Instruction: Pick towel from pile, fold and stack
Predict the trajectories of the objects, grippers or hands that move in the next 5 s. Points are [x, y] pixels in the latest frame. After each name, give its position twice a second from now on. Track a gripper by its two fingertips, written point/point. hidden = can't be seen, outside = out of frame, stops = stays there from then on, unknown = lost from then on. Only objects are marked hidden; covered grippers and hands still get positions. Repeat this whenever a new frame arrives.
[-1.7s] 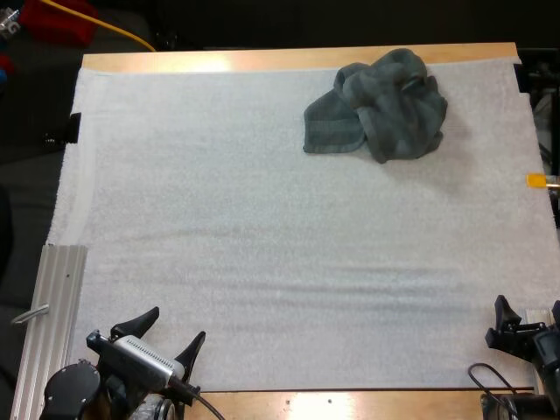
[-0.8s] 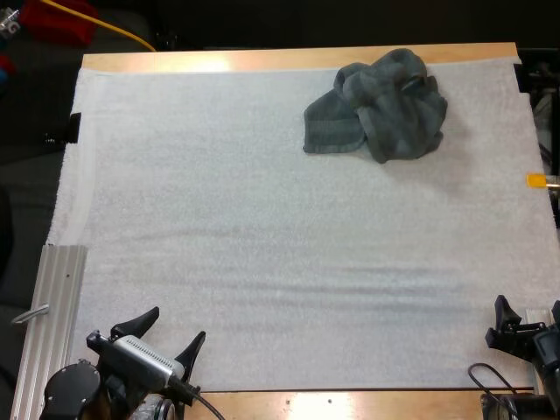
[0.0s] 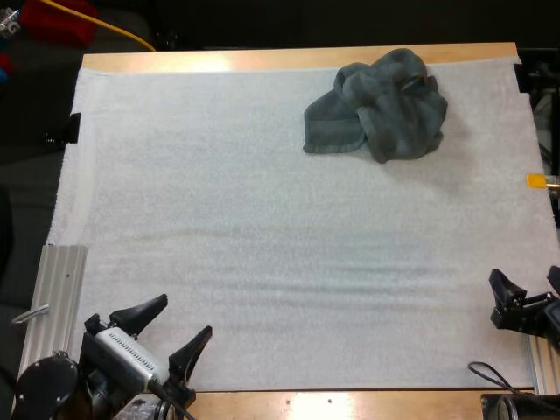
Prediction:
robot's left gripper: [168, 305]/[207, 330] [162, 286]/[202, 315] stops
robot's right gripper: [497, 279]/[557, 264] [488, 240]/[545, 219] [481, 158]/[536, 142] [454, 135]/[502, 128] [405, 136]/[450, 132] [394, 138]/[436, 144] [392, 131]/[430, 146] [397, 122]/[431, 141] [398, 126]/[421, 140] [408, 131]/[413, 134] [414, 108]/[415, 108]

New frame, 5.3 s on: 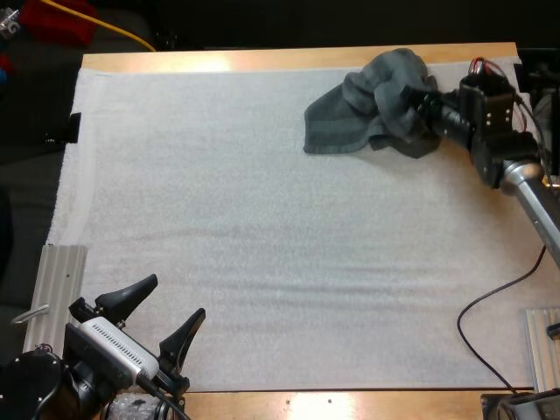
dark grey towel: [389, 99] [380, 111] [371, 122] [351, 143] [338, 171] [314, 211] [304, 228] [294, 244] [291, 250] stops
robot's left gripper: [159, 284]/[200, 312] [159, 284]/[200, 312] [159, 284]/[200, 312] [159, 284]/[200, 312] [159, 285]/[200, 312] [159, 285]/[200, 312] [159, 285]/[200, 312] [160, 290]/[201, 316] [166, 317]/[205, 342] [162, 325]/[202, 352] [161, 325]/[201, 352]
robot's right gripper: [421, 89]/[422, 89] [426, 23]/[428, 23] [404, 45]/[405, 45] [354, 105]/[355, 104] [346, 136]/[347, 135] [307, 200]/[313, 192] [291, 236]/[316, 189] [321, 219]/[359, 172] [330, 212]/[374, 177] [348, 199]/[389, 181] [330, 201]/[369, 191]

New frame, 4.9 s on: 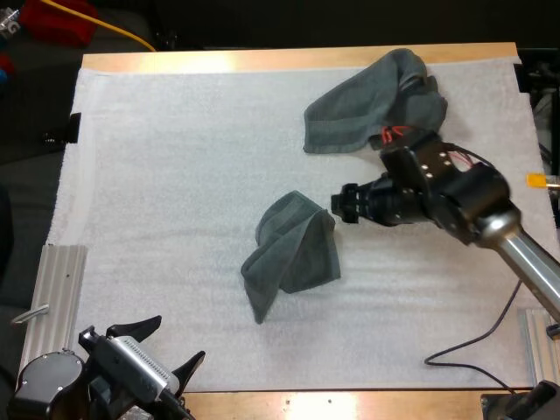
robot's left gripper: [161, 325]/[201, 352] [161, 325]/[201, 352] [161, 325]/[201, 352] [161, 325]/[201, 352] [161, 325]/[201, 352] [161, 325]/[201, 352] [182, 326]/[217, 353] [192, 306]/[226, 330] [222, 298]/[255, 323] [244, 301]/[280, 324] [250, 302]/[287, 320]
robot's right gripper: [335, 204]/[374, 191] [315, 201]/[352, 199] [300, 197]/[334, 206] [295, 198]/[328, 210] [306, 206]/[319, 210] [318, 214]/[318, 214] stops

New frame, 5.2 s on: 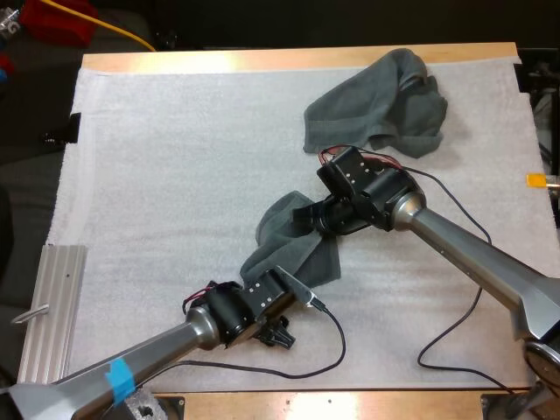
dark grey towel: [291, 251] [291, 251] [297, 246] [297, 251] [273, 277] [266, 283] [275, 278] [291, 268] [299, 264] stops
robot's left gripper: [248, 301]/[285, 318] [263, 303]/[270, 306] [261, 278]/[261, 278] [270, 220]/[270, 221] [261, 219]/[261, 219] [253, 225]/[253, 226] [259, 215]/[260, 216] [290, 233]/[291, 233] [297, 232]/[297, 232] [297, 231]/[297, 231] [290, 233]/[290, 233]
robot's right gripper: [321, 216]/[321, 216] [321, 216]/[321, 216] [342, 208]/[343, 208] [374, 180]/[375, 179] [390, 175]/[391, 175] [375, 230]/[388, 212] [372, 250]/[392, 215] [379, 276]/[396, 241] [369, 294]/[383, 260] [347, 319]/[363, 286] [327, 323]/[345, 293]

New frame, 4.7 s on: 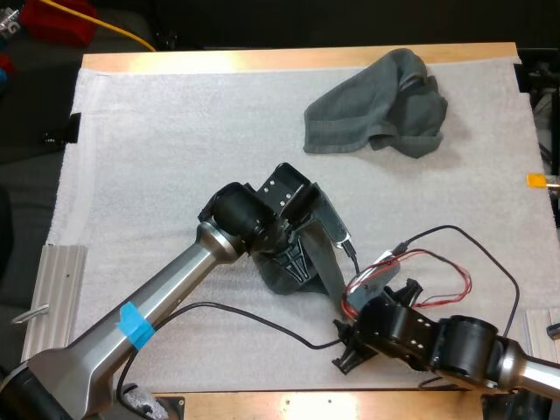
robot's left gripper: [296, 232]/[296, 232] [292, 234]/[292, 234] [295, 234]/[295, 234] [291, 236]/[291, 236] [290, 236]/[290, 236] [290, 236]/[290, 236] [288, 238]/[288, 238] [285, 242]/[285, 242] [278, 246]/[282, 249] stops
robot's right gripper: [339, 321]/[356, 289] [325, 339]/[342, 308] [339, 342]/[357, 311] [353, 336]/[376, 308] [345, 333]/[369, 308] [332, 332]/[355, 307] [326, 309]/[350, 288] [338, 299]/[339, 298] [352, 289]/[353, 288] [343, 305]/[358, 288] [324, 317]/[347, 286]

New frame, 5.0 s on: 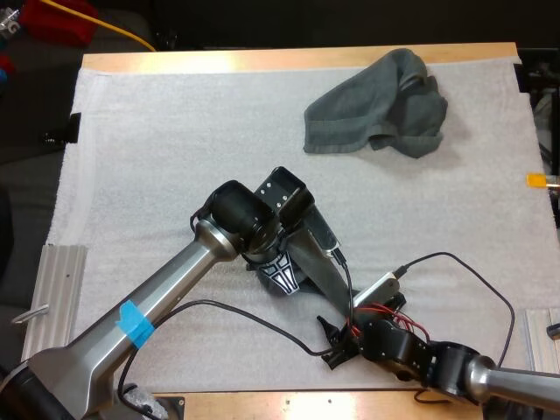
dark grey towel: [303, 265] [301, 264] [305, 254] [311, 249] [332, 280] [346, 314] [346, 333] [335, 333] [321, 329] [317, 307] [317, 283]
robot's left gripper: [280, 248]/[280, 248] [277, 250]/[277, 251] [273, 247]/[273, 248] [264, 213]/[264, 213] [279, 244]/[279, 244] [308, 278]/[308, 278] [290, 298]/[290, 298] [278, 298]/[278, 299] [266, 304]/[266, 304] [248, 265]/[248, 265] [263, 244]/[263, 244]
robot's right gripper: [324, 317]/[347, 286] [326, 280]/[340, 266] [345, 268]/[346, 267] [353, 233]/[354, 232] [377, 267]/[377, 266] [388, 319]/[388, 319] [374, 333]/[374, 332] [380, 338]/[380, 337] [362, 319]/[362, 318] [359, 270]/[359, 269] [359, 238]/[359, 237]

